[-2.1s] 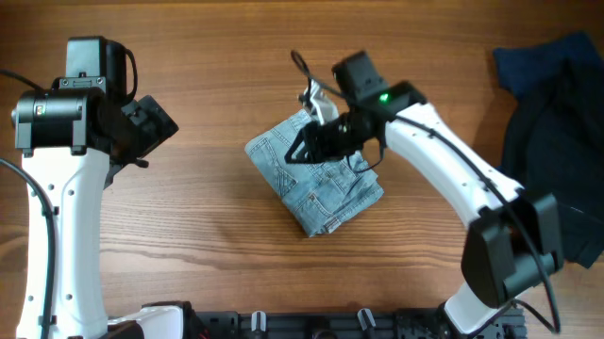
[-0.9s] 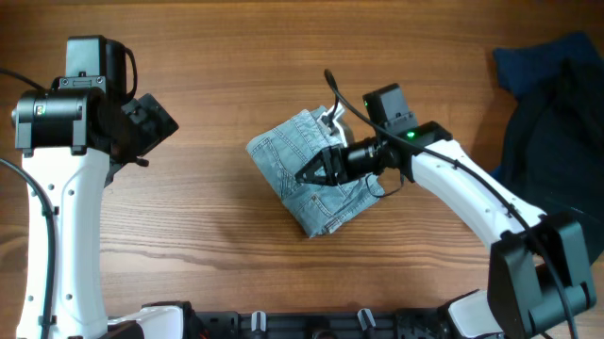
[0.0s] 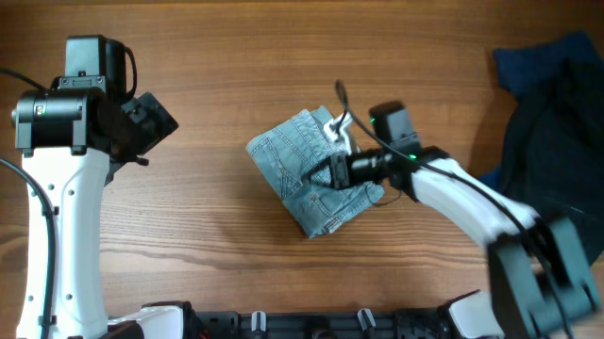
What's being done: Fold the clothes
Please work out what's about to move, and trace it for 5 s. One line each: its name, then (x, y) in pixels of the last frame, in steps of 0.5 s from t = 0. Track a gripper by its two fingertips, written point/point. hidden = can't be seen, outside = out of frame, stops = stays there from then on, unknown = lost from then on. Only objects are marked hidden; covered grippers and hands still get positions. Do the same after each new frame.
robot's right gripper: (304, 178)/(304, 178) (296, 136)/(296, 136) (278, 143)/(278, 143) (279, 150)/(279, 150) (267, 155)/(267, 155) (274, 182)/(274, 182) (272, 162)/(272, 162) (270, 125)/(271, 125) (281, 138)/(281, 138) (307, 124)/(308, 124) (318, 191)/(318, 191)

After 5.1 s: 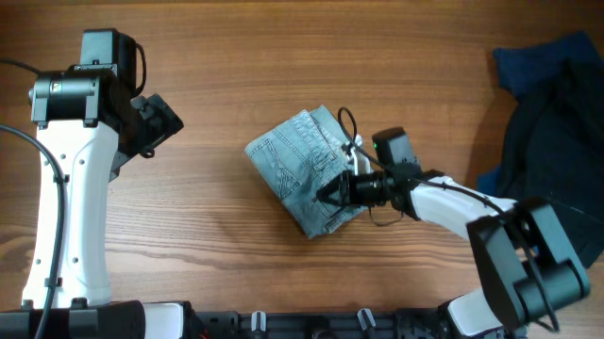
folded light blue denim shorts: (314, 171) (314, 171) (314, 171) (314, 171) (314, 171) (314, 171) (314, 171) (316, 170) (319, 167) (323, 164) (258, 140)
robot's left gripper: (121, 164)/(167, 131) (121, 166)/(167, 133) (154, 158)/(201, 132) (205, 159)/(250, 146) (188, 219)/(235, 207) (243, 225)/(272, 201) (275, 216)/(301, 190) (282, 203)/(306, 178) (283, 186)/(303, 166) (290, 176)/(291, 175) (261, 158)/(262, 158)
robot's right gripper: (318, 197)/(319, 198) (318, 197)/(318, 197) (349, 190)/(363, 192) (395, 166)/(442, 167) (410, 156)/(463, 164) (414, 152)/(469, 162) (399, 153)/(453, 163) (397, 155)/(451, 165) (395, 160)/(449, 169) stops

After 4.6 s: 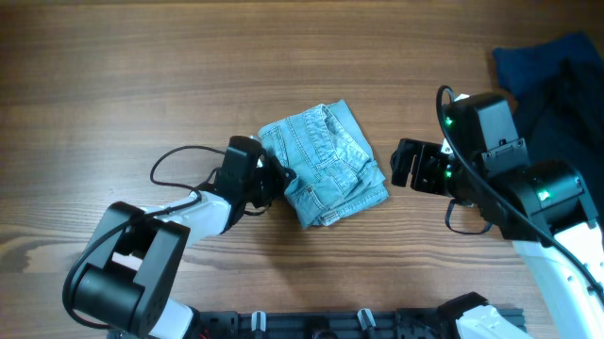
folded light blue denim shorts: (324, 163) (241, 134) (159, 118) (140, 92) (123, 67) (118, 53) stops
robot's left gripper: (290, 175)/(291, 174) (241, 152)/(242, 151) (146, 150)/(146, 149) (113, 98)/(113, 97) (115, 94)/(115, 93) (113, 79)/(113, 77) (117, 80)/(115, 70) (114, 81)/(114, 69) (113, 82)/(114, 61) (118, 94)/(118, 58) (104, 101)/(104, 53)

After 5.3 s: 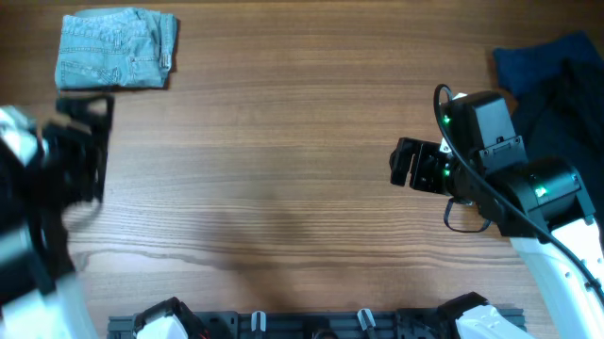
robot's left gripper: (107, 148)/(116, 98) (147, 241)/(180, 210) (161, 249)/(201, 228) (156, 253)/(197, 229) (167, 209)/(217, 221) (186, 187)/(229, 200) (166, 178)/(211, 183) (152, 172)/(199, 173) (149, 173)/(194, 171) (144, 179)/(188, 172) (145, 186)/(188, 176)

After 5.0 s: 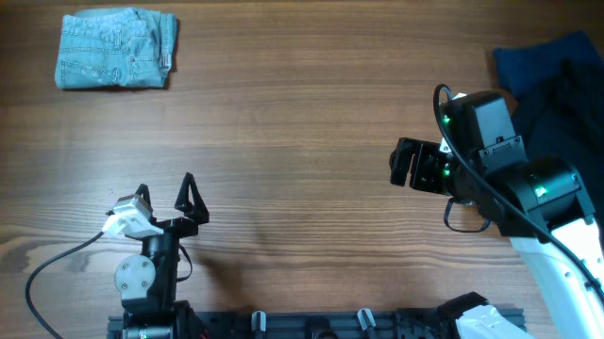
robot's right gripper: (393, 159)/(446, 168) (393, 159)/(446, 168) (408, 164)/(462, 173) (490, 166)/(545, 183) (433, 176)/(481, 168) (428, 173)/(471, 168) (431, 171)/(472, 171) (426, 174)/(472, 170) stops

